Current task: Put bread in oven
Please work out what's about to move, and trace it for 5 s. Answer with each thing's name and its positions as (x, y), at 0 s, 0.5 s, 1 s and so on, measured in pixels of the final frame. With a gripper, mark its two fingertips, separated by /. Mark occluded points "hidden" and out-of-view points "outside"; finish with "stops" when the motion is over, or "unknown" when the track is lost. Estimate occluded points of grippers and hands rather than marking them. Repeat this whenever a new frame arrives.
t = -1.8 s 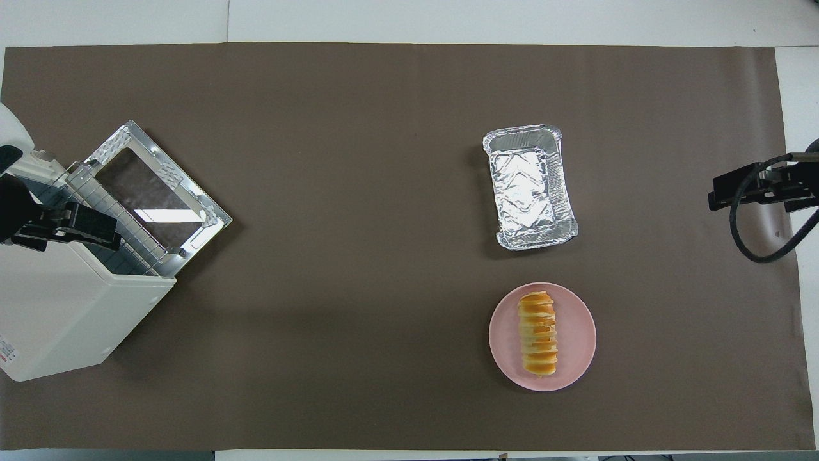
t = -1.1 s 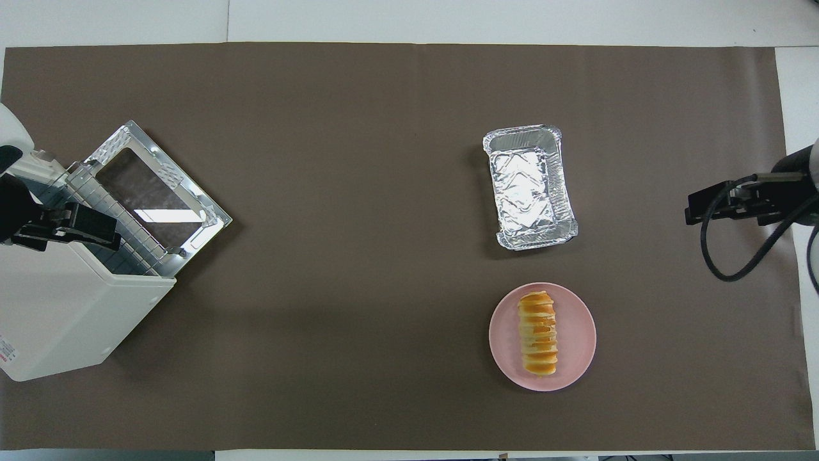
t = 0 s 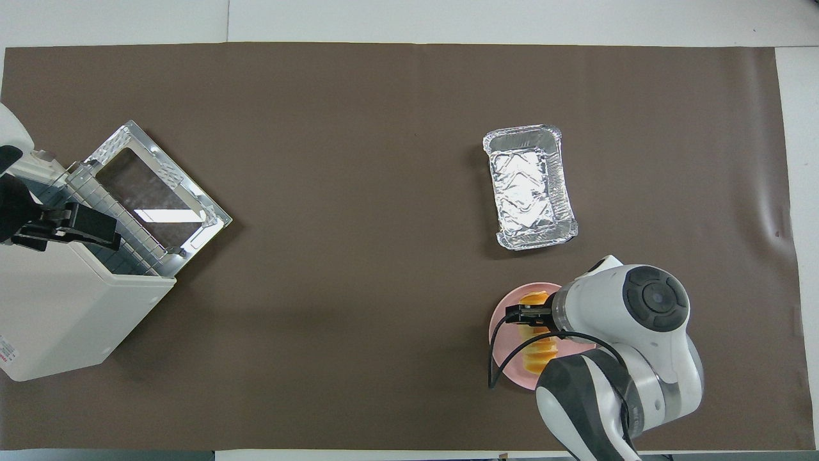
golden ridged bread roll: (537, 333) (537, 333) (545, 305) (557, 264) (543, 234) (518, 191) (511, 190) (511, 192) (511, 192) (510, 188) (508, 177)
robot's right gripper: (561, 319)/(515, 317) (551, 326)/(519, 323) (539, 327)/(531, 327) (560, 259)/(554, 258) (541, 182)/(536, 182) (517, 175)/(512, 175) (517, 185)/(510, 185) (563, 170)/(522, 173) (590, 184)/(548, 186) (565, 199)/(559, 200) (542, 178)/(541, 178)

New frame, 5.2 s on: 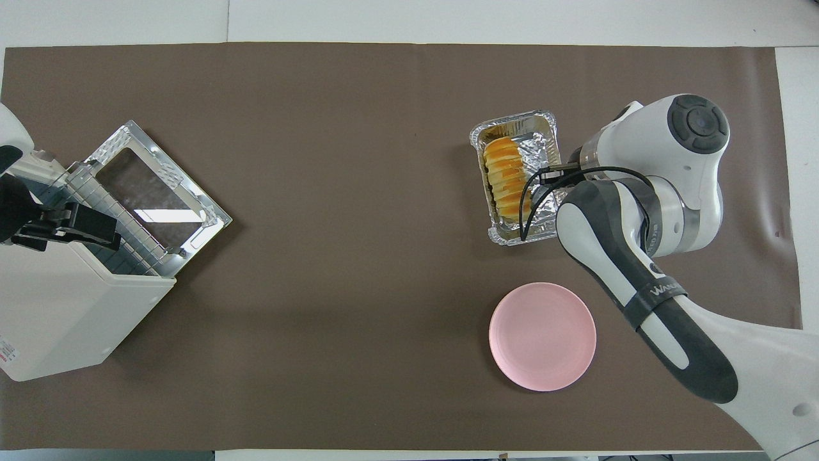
golden ridged bread roll: (505, 177) (362, 195) (330, 207) (332, 210) (333, 210) (333, 210) (333, 210) (333, 210) (324, 212) (244, 191) (175, 190)
aluminium foil tray: (520, 178) (370, 195) (337, 209) (341, 212) (342, 213) (342, 213) (342, 213) (342, 213) (330, 213) (249, 193) (179, 192)
robot's left gripper: (111, 241)/(41, 242) (111, 241)/(41, 242) (111, 241)/(41, 242) (116, 243)/(47, 243) (162, 232)/(91, 229) (316, 179)/(258, 175) (399, 195)/(354, 191) (398, 218)/(364, 216) (371, 222)/(370, 222) (296, 178)/(295, 178) (197, 169)/(196, 169)
robot's right gripper: (509, 174)/(508, 174) (394, 204)/(393, 204) (371, 215)/(370, 215) (385, 219)/(368, 219) (489, 201)/(433, 208) (705, 178)/(637, 187) (771, 200)/(701, 203) (768, 211)/(700, 213) stops

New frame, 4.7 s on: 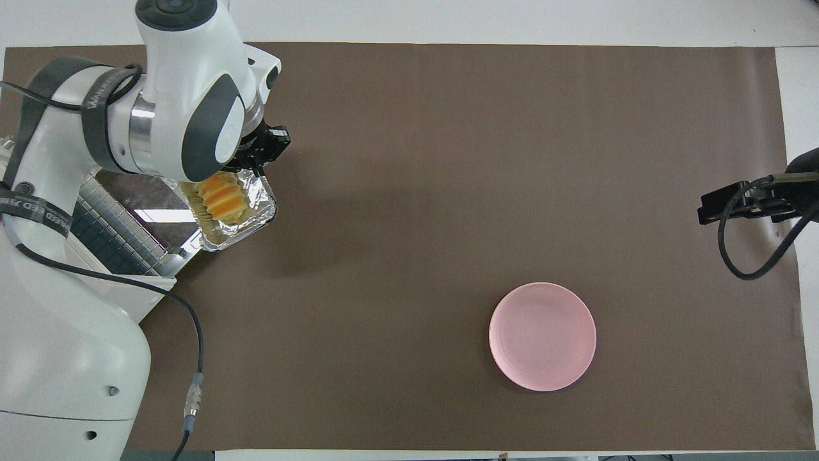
golden ridged bread roll: (211, 182) (159, 194) (107, 205) (84, 226) (79, 231) stops
aluminium foil tray: (216, 184) (162, 196) (107, 208) (81, 215) stops
robot's left gripper: (258, 169)/(257, 170) (175, 172)/(174, 172) (132, 184)/(132, 184) (114, 207)/(113, 208) (110, 214)/(109, 215) (119, 179)/(72, 197) (84, 159)/(19, 172) (44, 234)/outside (73, 272)/(6, 267) (85, 257)/(18, 251) (87, 254)/(22, 249)

